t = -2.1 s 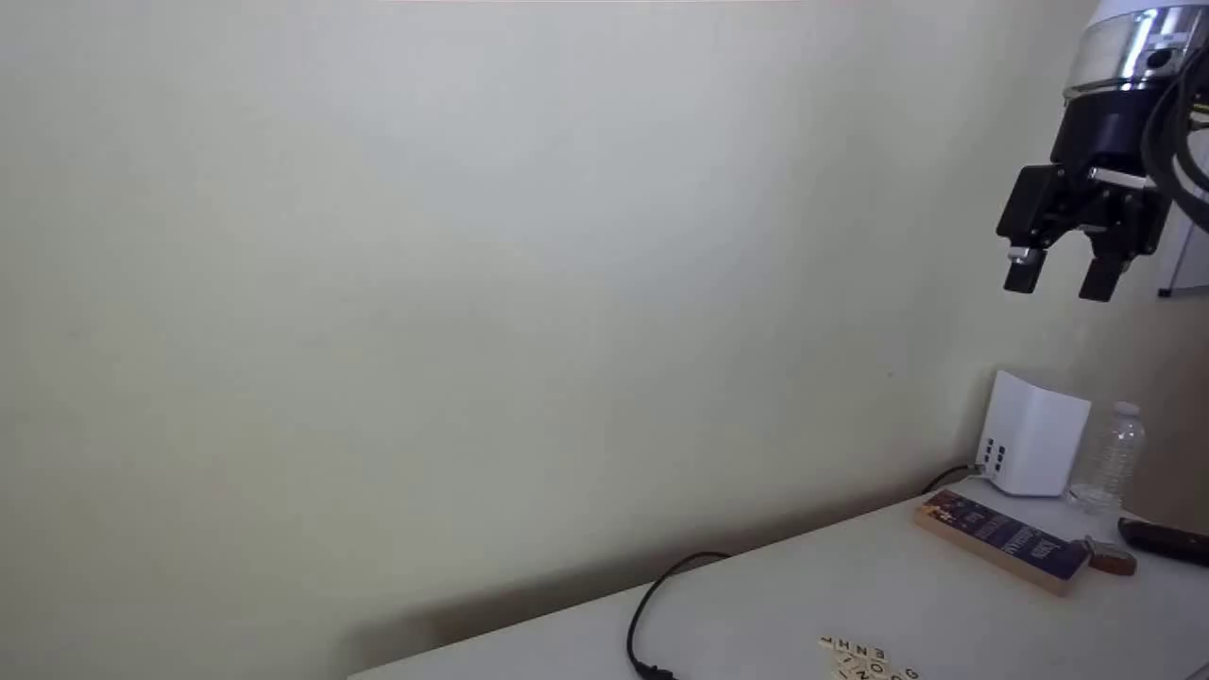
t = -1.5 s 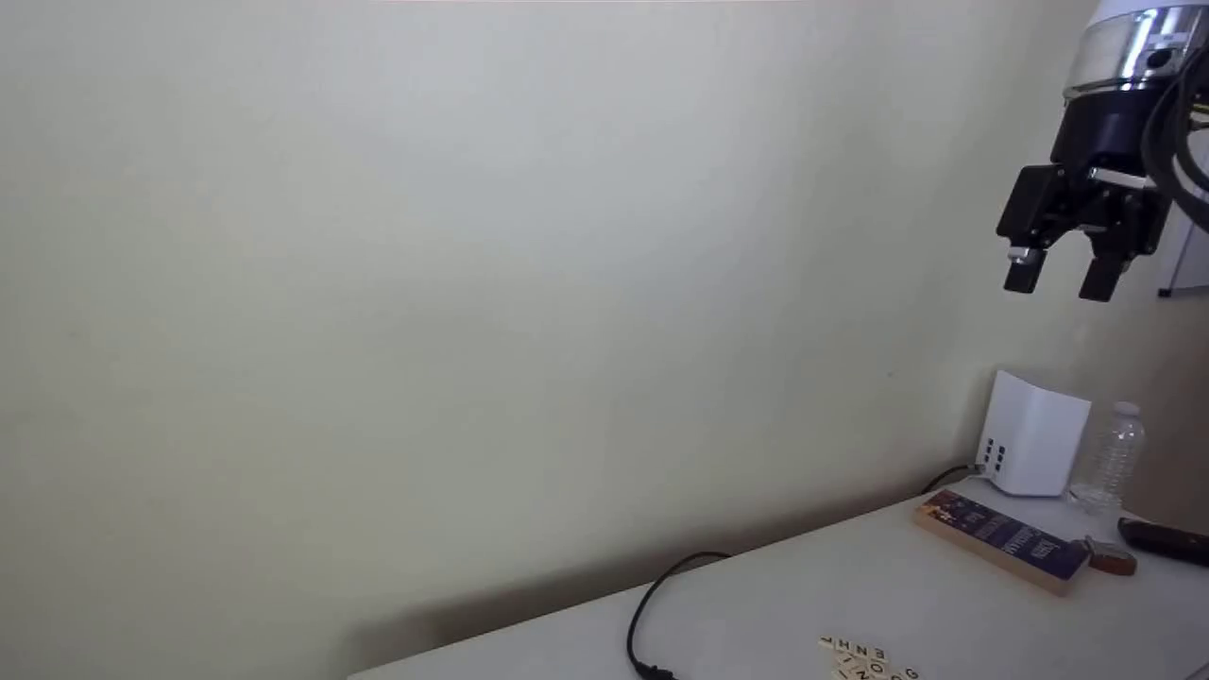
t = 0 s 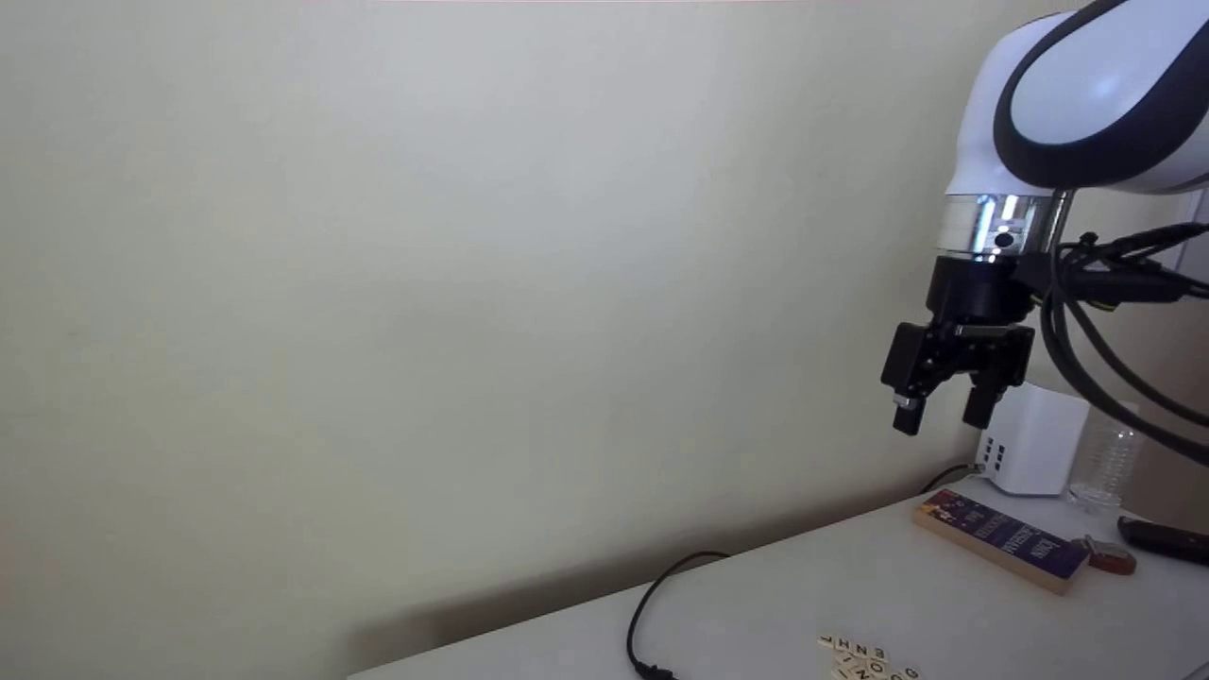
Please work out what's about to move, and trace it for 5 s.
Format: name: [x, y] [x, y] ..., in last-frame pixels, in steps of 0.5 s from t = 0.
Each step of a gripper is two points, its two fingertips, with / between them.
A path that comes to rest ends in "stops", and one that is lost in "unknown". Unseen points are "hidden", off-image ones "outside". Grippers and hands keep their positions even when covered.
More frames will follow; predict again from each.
gripper: [974, 425]/[908, 429] [932, 494]/[869, 500] [922, 543]/[862, 555] [919, 551]/[861, 565] [911, 597]/[864, 619] [893, 632]/[849, 660] [884, 656]/outside [887, 675]/outside outside outside outside

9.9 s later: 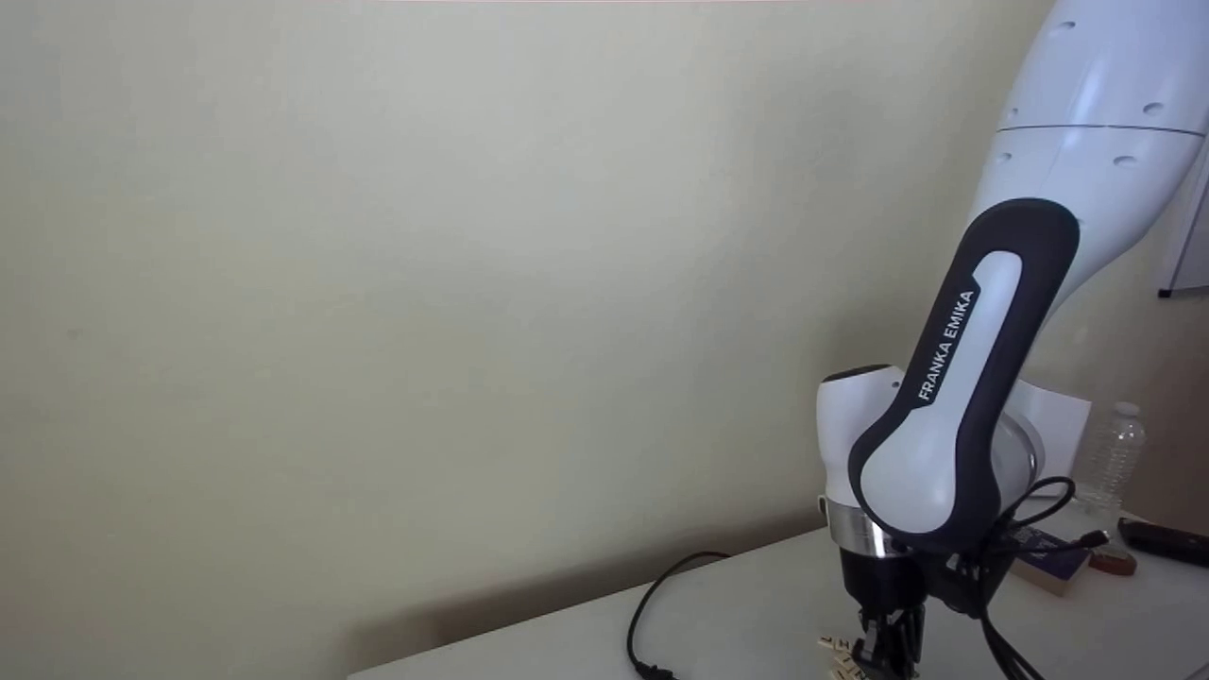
gripper: outside outside outside outside outside outside outside outside outside outside [895, 667]/[894, 667]

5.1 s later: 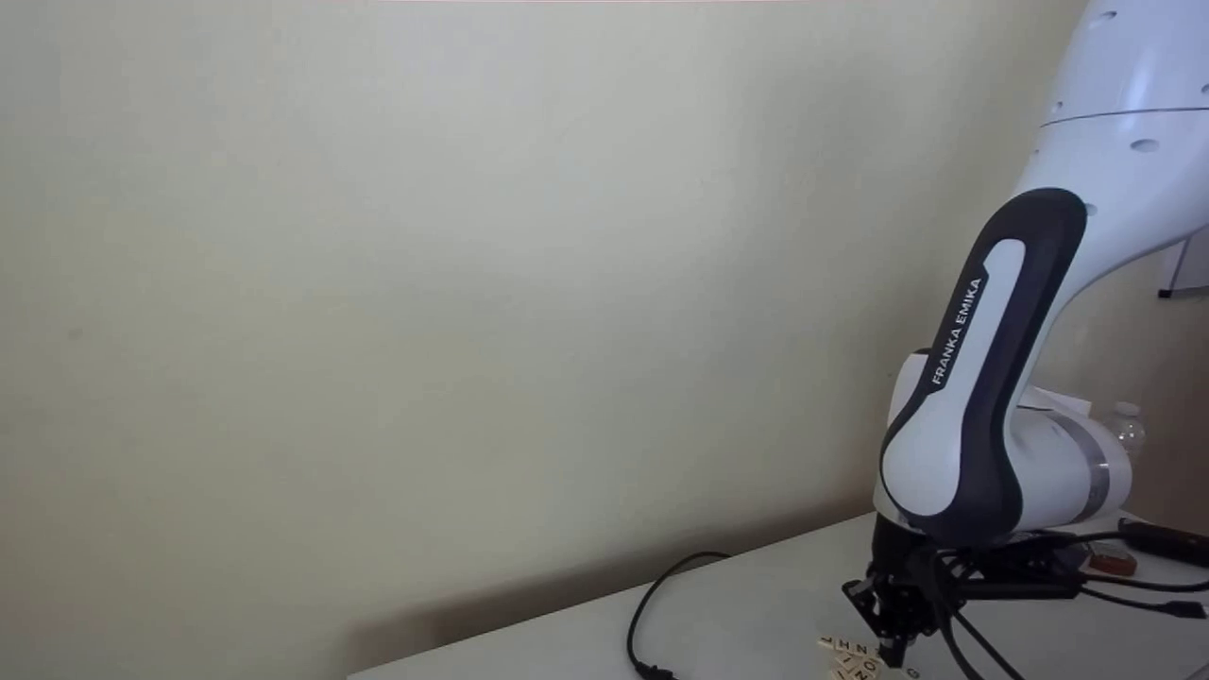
gripper: [889, 665]/[888, 665] [870, 670]/[869, 670] outside outside outside outside outside outside [870, 678]/[869, 678] [855, 673]/[854, 673] [860, 674]/[859, 674]

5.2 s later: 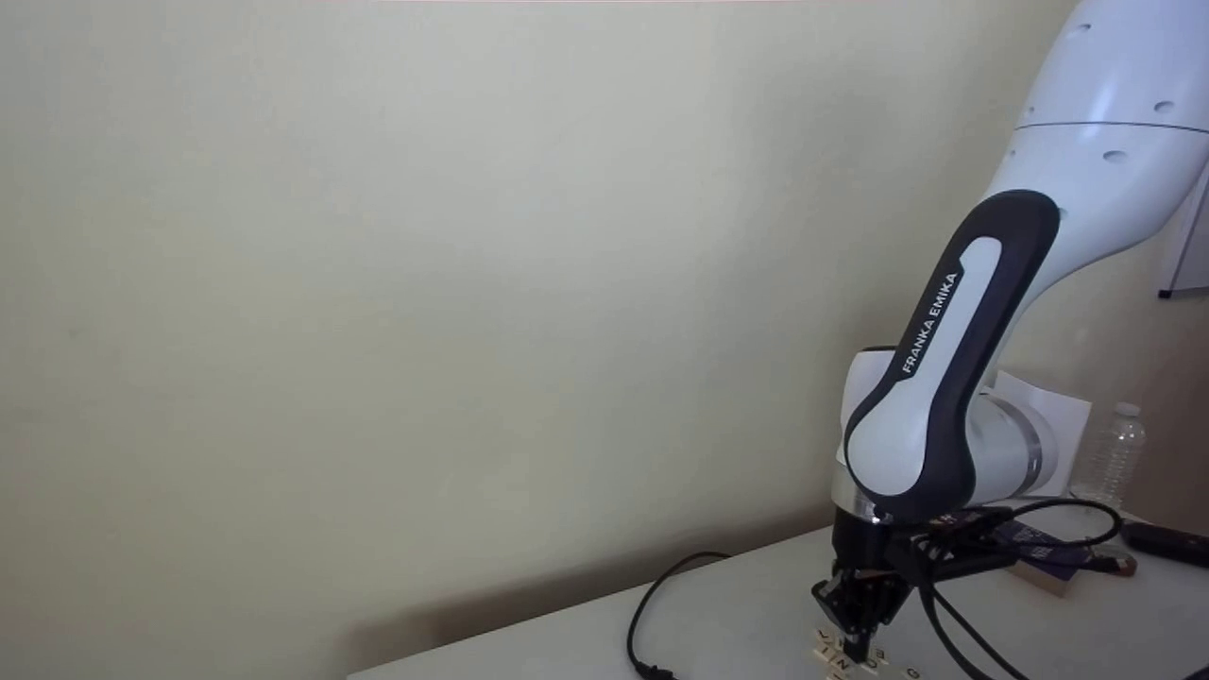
gripper: [854, 661]/[854, 661] [876, 677]/[876, 677] outside outside outside outside outside outside outside outside outside

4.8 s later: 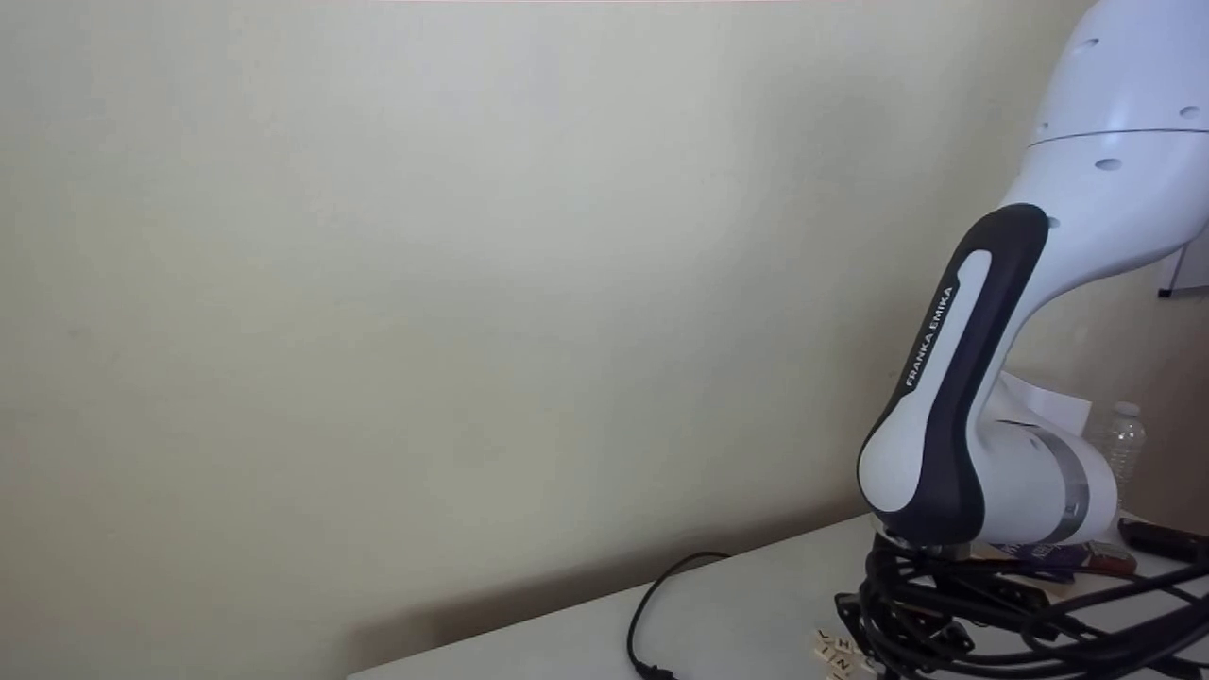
gripper: outside outside outside outside outside outside [903, 666]/[902, 666] [873, 642]/[872, 642] [878, 649]/[877, 648] [883, 673]/[882, 672] [865, 662]/[864, 662]

